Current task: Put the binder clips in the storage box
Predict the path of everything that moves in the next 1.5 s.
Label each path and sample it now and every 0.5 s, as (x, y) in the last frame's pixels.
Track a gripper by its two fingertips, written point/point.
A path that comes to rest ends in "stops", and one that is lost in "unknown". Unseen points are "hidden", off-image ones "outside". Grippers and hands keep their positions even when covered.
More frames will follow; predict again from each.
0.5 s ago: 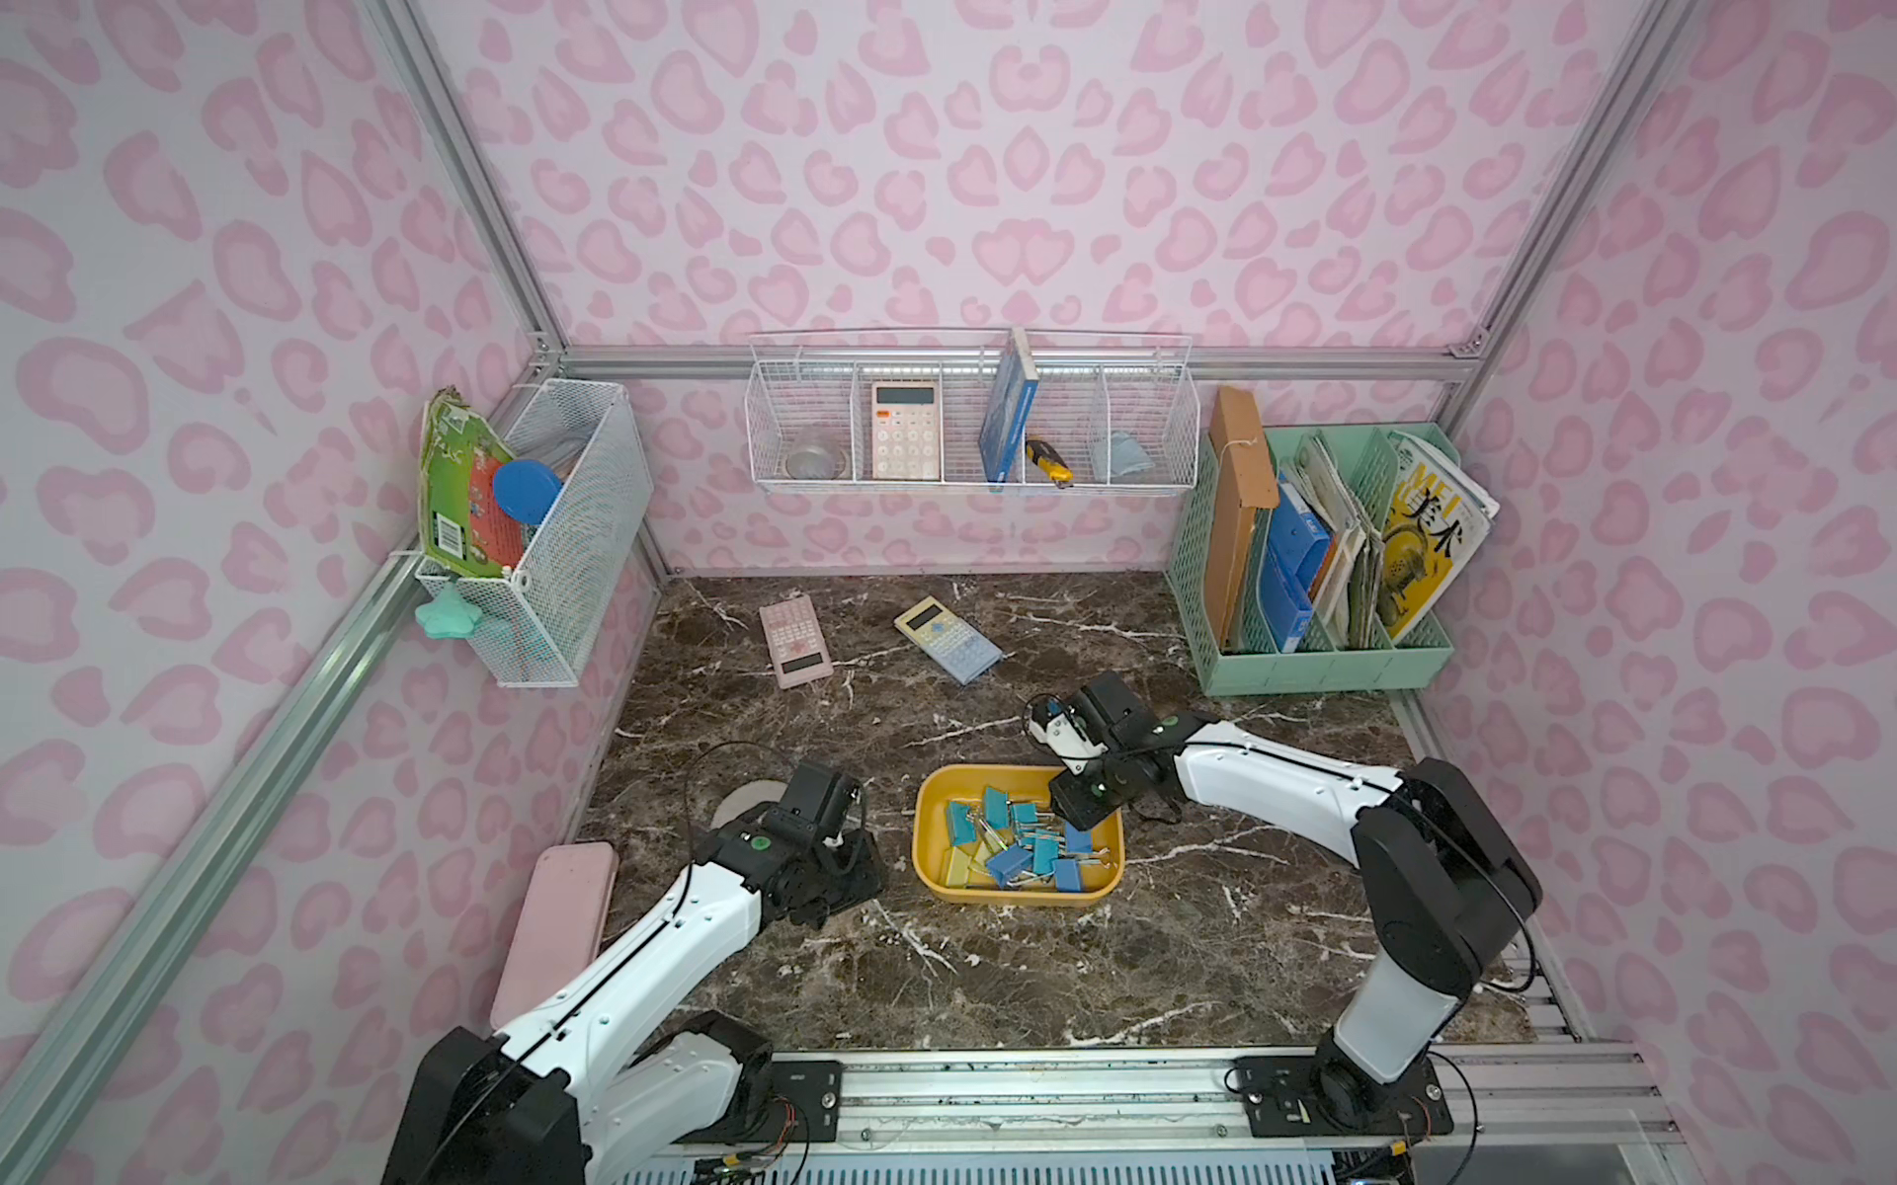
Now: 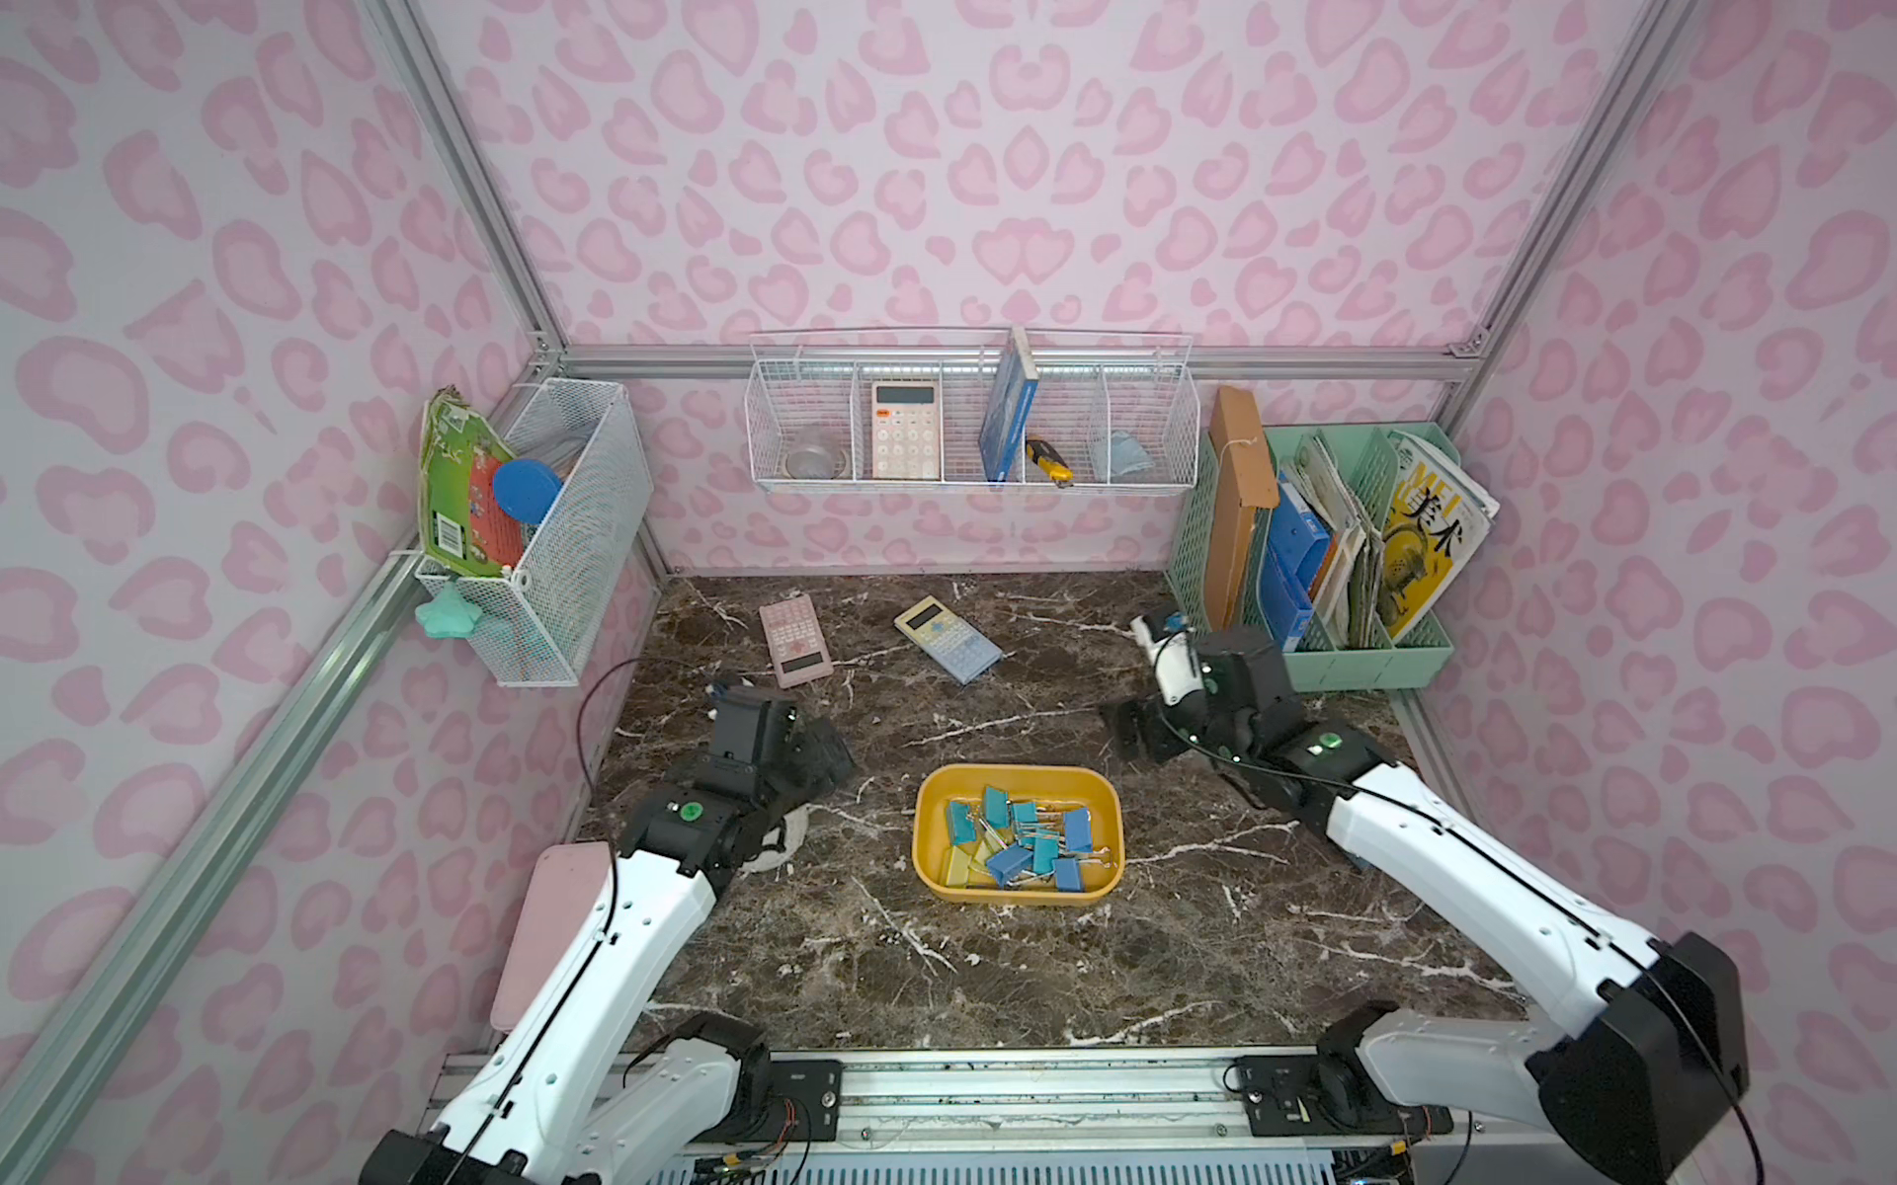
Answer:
robot's left gripper: (766, 778)/(837, 739) (672, 777)/(742, 741) (699, 753)/(769, 730) (700, 747)/(770, 724)
robot's right gripper: (1100, 708)/(1170, 678) (1304, 748)/(1386, 773) (1282, 717)/(1363, 731) (1275, 718)/(1356, 730)

